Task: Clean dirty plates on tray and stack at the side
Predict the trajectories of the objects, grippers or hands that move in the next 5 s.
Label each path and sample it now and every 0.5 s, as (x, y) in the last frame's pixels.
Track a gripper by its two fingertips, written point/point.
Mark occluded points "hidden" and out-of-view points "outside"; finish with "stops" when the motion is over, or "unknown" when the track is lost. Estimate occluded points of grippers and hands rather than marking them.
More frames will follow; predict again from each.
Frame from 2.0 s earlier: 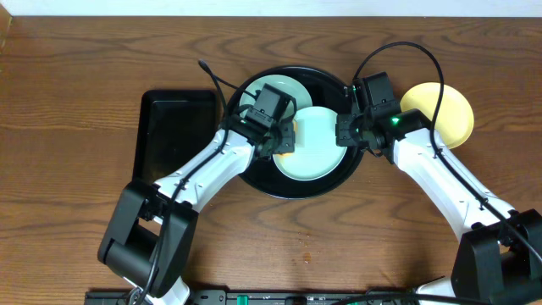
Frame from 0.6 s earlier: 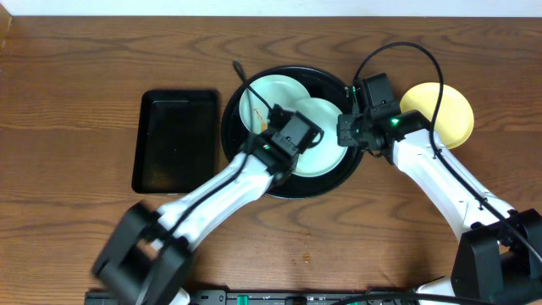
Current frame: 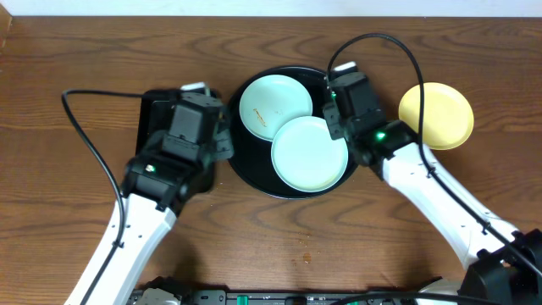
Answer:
mint green plate: (309, 153) (309, 153) (311, 149) (318, 126) (316, 99) (319, 103) (347, 113) (416, 108) (435, 114) stops
robot's left gripper: (208, 132)/(210, 131) (212, 145)/(214, 145) (214, 145)/(215, 145) (214, 145)/(215, 144) (212, 143)/(214, 143) (212, 141)/(214, 140) stops
robot's right gripper: (331, 109)/(357, 100) (338, 126)/(356, 117) (326, 130)/(328, 129) (360, 84)/(360, 84) (348, 83)/(348, 83) (336, 98)/(336, 98) (370, 100)/(370, 100) (475, 106)/(475, 106) (431, 112)/(456, 121) (335, 72)/(365, 62) (301, 95)/(313, 89)

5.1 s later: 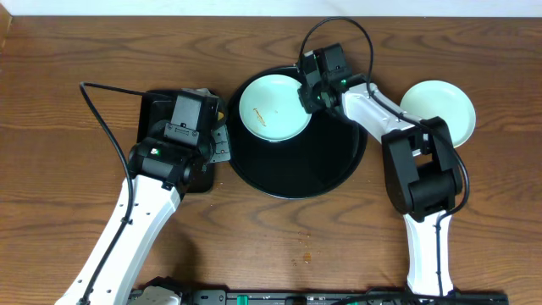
mint green plate: (275, 108) (290, 123) (300, 133) (301, 134) (301, 134) (301, 134) (301, 134) (301, 134) (300, 130) stops
green and yellow sponge: (213, 124) (239, 121) (276, 127) (303, 138) (300, 136) (297, 134) (293, 132) (288, 124) (290, 119) (241, 123) (193, 127)
robot's left gripper: (211, 138)/(213, 138) (229, 128)/(231, 128) (295, 129)/(296, 129) (302, 141)/(304, 141) (303, 142)/(304, 142) (290, 139)/(291, 140) (278, 133)/(280, 133) (275, 121)/(277, 122) (279, 107)/(280, 107) (282, 85)/(284, 85) (202, 98)/(204, 98)
robot's right gripper: (306, 94)/(308, 93) (330, 121)/(330, 121) (337, 135)/(337, 135) (337, 134)/(337, 134) (337, 134)/(337, 134) (337, 134)/(337, 134) (337, 134)/(337, 134) (337, 134)/(337, 134) (336, 133)/(336, 133) (336, 132)/(336, 132) (333, 134)/(342, 134)

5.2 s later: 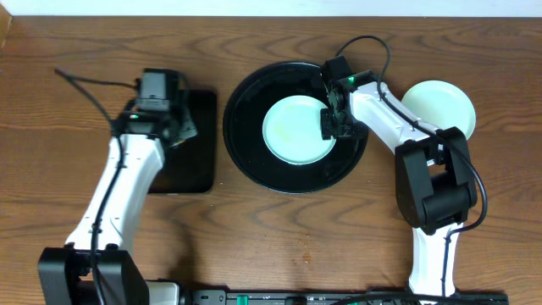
green and yellow sponge: (174, 129) (174, 146) (173, 152) (173, 155) (174, 150) (170, 122) (168, 114) (186, 98) (254, 109) (291, 129) (285, 126)
robot's left gripper: (170, 127)/(171, 127) (169, 148)/(175, 146) (164, 156)/(192, 148) (157, 153)/(187, 145) (170, 154)/(175, 153) (169, 122)/(171, 122) (167, 118)/(169, 117) (164, 111)/(166, 110) (266, 111)/(267, 111) (289, 135)/(291, 135) (282, 125)/(283, 125)

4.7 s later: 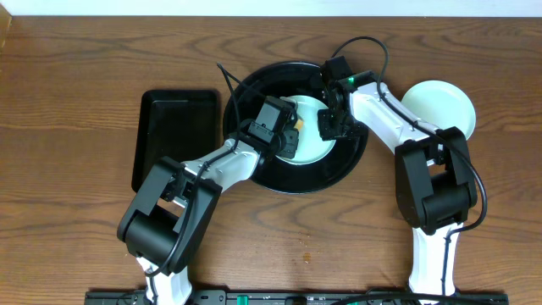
green and yellow sponge: (290, 134) (284, 120) (290, 107) (302, 105) (303, 103) (302, 101) (290, 97) (270, 97) hidden hidden (194, 141)
robot's left gripper: (287, 135)/(289, 135) (279, 114)/(281, 115) (290, 102)/(292, 102) (304, 102)/(305, 103) (307, 100)/(308, 101) (304, 98)/(306, 99) (289, 94)/(291, 95) (258, 92)/(260, 93) (200, 115)/(202, 115) (188, 136)/(193, 135) (167, 141)/(197, 135)
robot's right gripper: (327, 136)/(341, 135) (327, 136)/(341, 135) (334, 134)/(334, 134) (334, 132)/(334, 132) (333, 132)/(333, 132) (333, 131)/(333, 131) (332, 131)/(332, 131) (332, 132)/(332, 132) (325, 134)/(342, 133) (324, 130)/(337, 129) (334, 118)/(334, 118)

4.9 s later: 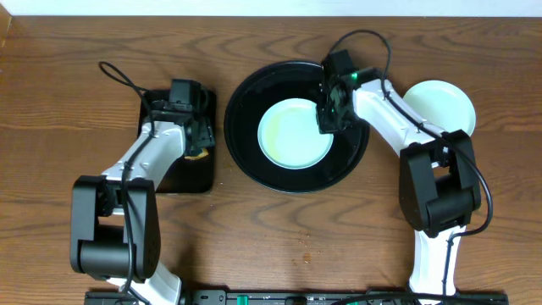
mint green plate: (296, 133) (309, 87) (317, 82) (319, 82) (326, 88) (335, 97) (411, 94) (433, 101) (437, 111) stops
robot's right gripper: (331, 126)/(331, 126) (341, 89)/(341, 89) (324, 74)/(324, 74) (326, 71)/(326, 71) (321, 75)/(321, 75) (352, 83)/(352, 83) (458, 91)/(458, 91) (462, 105)/(486, 117) (411, 107)/(444, 120) (401, 109)/(436, 119) (408, 96)/(447, 104)

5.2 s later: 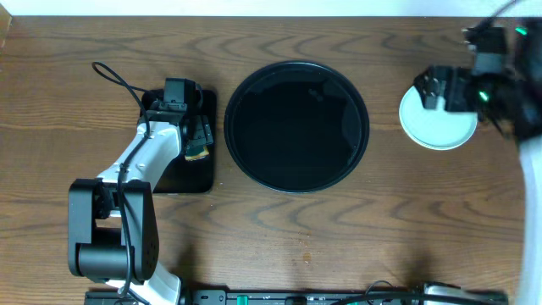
robot's left gripper: (164, 141)/(199, 134) (164, 141)/(199, 134) (164, 141)/(198, 134) (164, 141)/(198, 134) (164, 141)/(198, 134) (164, 141)/(198, 134) (164, 140)/(198, 133) (117, 107)/(163, 92) (91, 184)/(137, 166) (111, 170)/(143, 157) (139, 181)/(173, 167)
robot's right gripper: (418, 81)/(467, 81) (468, 193)/outside (421, 181)/(491, 168) (380, 179)/(430, 160) (382, 178)/(431, 162) (380, 182)/(427, 166) stops

